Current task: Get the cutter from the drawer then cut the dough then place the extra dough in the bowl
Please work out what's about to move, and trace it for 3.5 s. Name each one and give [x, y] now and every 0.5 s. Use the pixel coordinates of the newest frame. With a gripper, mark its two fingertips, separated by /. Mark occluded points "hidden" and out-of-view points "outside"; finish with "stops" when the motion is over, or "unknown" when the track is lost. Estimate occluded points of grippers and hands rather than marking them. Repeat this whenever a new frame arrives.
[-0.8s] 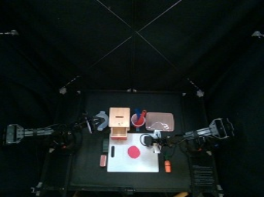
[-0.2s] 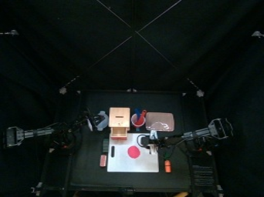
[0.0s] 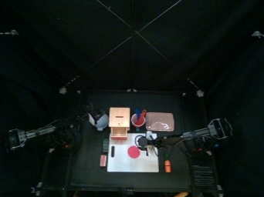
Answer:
left gripper: [105, 114]/[104, 112] [113, 106]/[111, 104] [118, 106]/[117, 104] [123, 106]/[122, 104] stops
right gripper: [143, 143]/[143, 141] [137, 144]/[137, 141] [132, 144]/[132, 142] [127, 145]/[127, 143] [123, 143]/[123, 141] [121, 141]/[121, 139] [121, 140]/[121, 138] [121, 137]/[121, 135]

